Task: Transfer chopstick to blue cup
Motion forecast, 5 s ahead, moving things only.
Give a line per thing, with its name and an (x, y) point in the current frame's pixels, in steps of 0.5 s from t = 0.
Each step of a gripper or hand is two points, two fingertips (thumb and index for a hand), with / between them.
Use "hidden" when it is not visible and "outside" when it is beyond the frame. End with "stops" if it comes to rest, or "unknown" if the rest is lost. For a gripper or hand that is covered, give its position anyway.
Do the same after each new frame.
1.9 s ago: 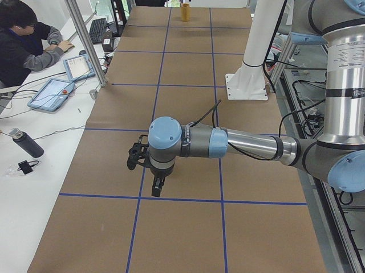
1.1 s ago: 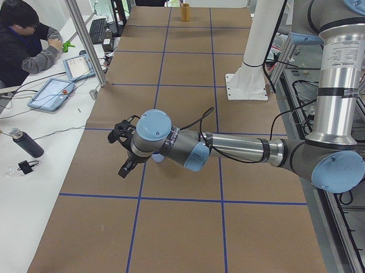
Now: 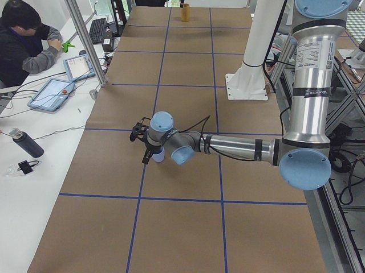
blue cup: (158, 154) (156, 147) (155, 140) (157, 122) (163, 93) (173, 78) (178, 74) (181, 76) (185, 77) stops
hand on the left: (56, 40)/(61, 43) (56, 40)/(61, 43) (56, 40)/(61, 43) (56, 40)/(61, 43) (56, 40)/(61, 43) (56, 40)/(61, 43) (57, 40)/(61, 43) (57, 40)/(61, 43) (57, 40)/(62, 42) (57, 40)/(62, 42) (48, 36)/(52, 37)
robot's left gripper: (145, 161)/(153, 146) (147, 162)/(154, 149) (151, 153)/(153, 150) (147, 125)/(147, 124) (162, 96)/(162, 95) (173, 79)/(174, 79) (179, 77)/(179, 76) (185, 80)/(185, 80) (183, 82)/(185, 77) (173, 81)/(178, 72) (153, 96)/(162, 87)

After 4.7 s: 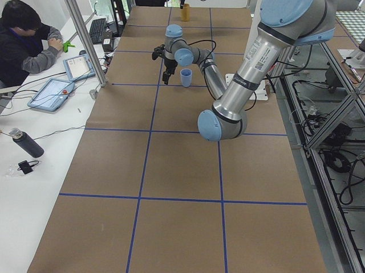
hand on the left: (57, 40)/(62, 42) (40, 34)/(43, 33) (22, 28)/(25, 23) (8, 23)/(10, 17) (7, 26)/(8, 19) (6, 26)/(7, 20) (5, 27)/(7, 20) (4, 27)/(6, 20) stops
hand on the right: (52, 41)/(56, 44) (51, 45)/(54, 48) (49, 50)/(52, 53) (48, 53)/(51, 57) stops
robot's left gripper: (165, 85)/(172, 76) (139, 112)/(151, 103) (120, 149)/(137, 138) (125, 162)/(142, 152) (128, 165)/(144, 154) (129, 166)/(145, 155) (129, 166)/(146, 155) (129, 166)/(146, 155) (131, 171)/(147, 159) (136, 185)/(148, 168) (143, 190)/(151, 170)
robot's right gripper: (182, 9)/(182, 5) (185, 4)/outside (188, 1)/outside (182, 2)/outside (180, 3)/outside (180, 3)/(179, 1) (179, 1)/(179, 0) outside outside outside outside

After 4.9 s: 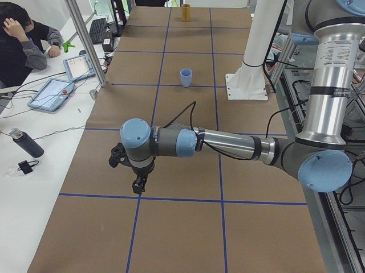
pink chopstick: hidden (167, 19) (168, 35) (172, 48) (176, 57) (180, 63) (181, 67) (181, 68) stops
hand on the left: (3, 28)/(5, 22) (2, 28)/(5, 23) (2, 29)/(4, 23) (1, 29)/(3, 23) (2, 29)/(3, 23) (5, 29)/(3, 24) (7, 28)/(6, 24) (7, 28)/(9, 23) (7, 28)/(13, 23) stops
robot's left gripper: (142, 190)/(151, 170) (143, 189)/(151, 169) (143, 190)/(151, 169) (143, 190)/(151, 169) (143, 191)/(151, 170) (143, 191)/(151, 170) (143, 191)/(151, 170) (144, 192)/(151, 172) (147, 197)/(154, 177) (156, 204)/(161, 183) (156, 204)/(162, 182)
robot's right gripper: outside (163, 3)/(163, 3) (161, 23)/(162, 23) (166, 34)/(167, 34) (174, 44)/(175, 44) (177, 50)/(178, 50) (176, 52)/(179, 51) (167, 45)/(175, 40) (155, 31)/(162, 25) (159, 18)/(162, 11) (172, 11)/(172, 5)

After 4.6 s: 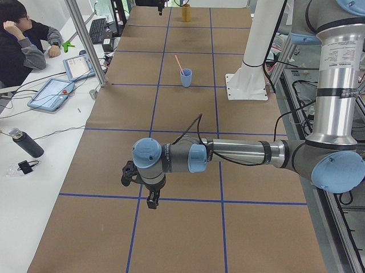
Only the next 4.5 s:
hand on the left: (7, 27)/(13, 22) (8, 27)/(13, 22) (8, 27)/(13, 22) (9, 28)/(11, 23) (10, 28)/(10, 23) (10, 29)/(8, 23) (7, 29)/(5, 24) (7, 29)/(7, 24) (8, 29)/(11, 24) (8, 28)/(14, 23)
robot's left gripper: (156, 204)/(161, 183) (156, 203)/(162, 182) (157, 202)/(163, 181) (157, 203)/(163, 182) (159, 205)/(165, 183) (160, 205)/(166, 184) (161, 206)/(167, 184) (162, 206)/(168, 185) (165, 208)/(170, 187) (168, 210)/(172, 188)
robot's right gripper: (161, 16)/(163, 10) (175, 9)/(175, 4) (183, 3)/outside (187, 3)/outside (189, 4)/outside stops

